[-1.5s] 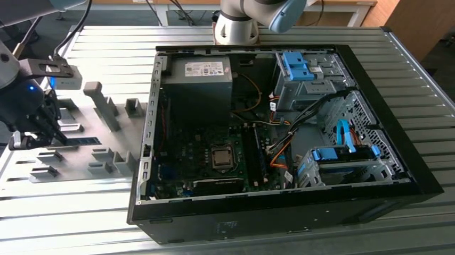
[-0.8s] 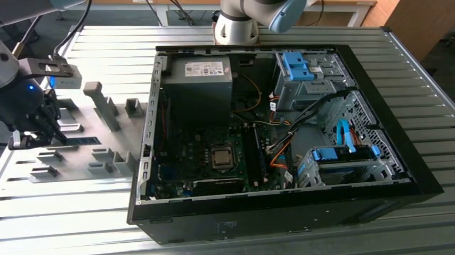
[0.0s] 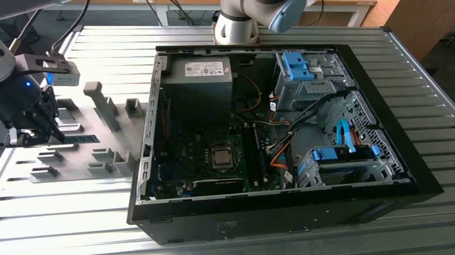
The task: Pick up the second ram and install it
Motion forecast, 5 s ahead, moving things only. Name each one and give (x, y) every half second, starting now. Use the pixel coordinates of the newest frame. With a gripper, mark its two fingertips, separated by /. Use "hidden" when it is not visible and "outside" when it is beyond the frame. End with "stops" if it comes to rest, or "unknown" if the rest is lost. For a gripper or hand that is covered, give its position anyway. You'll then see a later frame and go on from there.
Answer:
RAM stick: (63, 141) (61, 140) (60, 139) (59, 137) (57, 135) (56, 133) (54, 131) (53, 130) (51, 128) (49, 126) (47, 124)
gripper: (61, 142)/(60, 144) (60, 141)/(59, 143) (59, 140)/(58, 141) (57, 138)/(56, 140) (55, 136)/(54, 138) (54, 135)/(53, 136) (52, 133)/(51, 135) (50, 131)/(49, 132) (48, 129)/(47, 131) (46, 127)/(45, 129) (44, 125)/(44, 127)

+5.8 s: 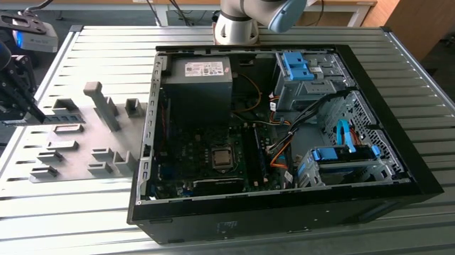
RAM stick: (43, 120) (42, 118) (40, 116) (38, 114) (36, 113) (35, 111) (33, 109) (31, 106) (28, 103) (25, 100) (22, 97)
gripper: (41, 122)/(41, 124) (40, 121)/(39, 123) (38, 119)/(37, 121) (36, 117)/(35, 119) (34, 116)/(34, 118) (33, 114)/(32, 116) (31, 112)/(30, 114) (28, 110)/(27, 112) (26, 107)/(25, 109) (22, 103)/(21, 105) (19, 100)/(18, 102)

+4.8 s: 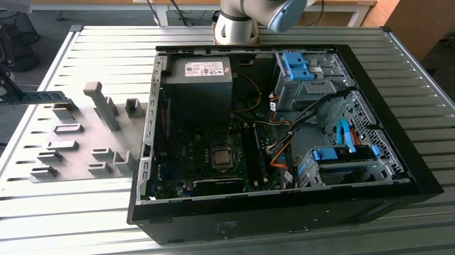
RAM stick: (23, 98) (20, 95) (16, 92) (12, 89) (9, 86) (7, 84) (8, 84) (9, 84) stops
gripper: (20, 101)/(19, 103) (17, 98)/(16, 101) (14, 96)/(13, 98) (11, 92)/(10, 95) (8, 89)/(7, 91) (6, 87)/(5, 89) (6, 87)/(5, 89) (8, 87)/(7, 89) (9, 87)/(8, 89) stops

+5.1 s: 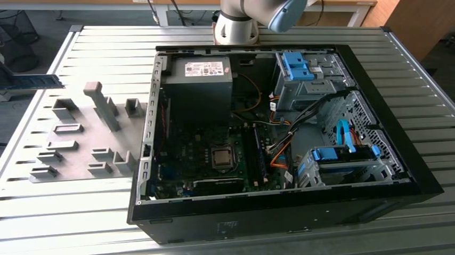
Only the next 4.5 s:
RAM stick: (13, 84) (14, 83) (16, 83) (17, 83) (19, 83) (21, 83) (22, 83) (24, 83) stops
gripper: (12, 87)/(11, 89) (14, 87)/(12, 89) (15, 87)/(14, 89) (17, 87)/(16, 89) (18, 87)/(17, 89) (20, 87)/(19, 89) (22, 87)/(21, 89) (23, 87)/(22, 89) stops

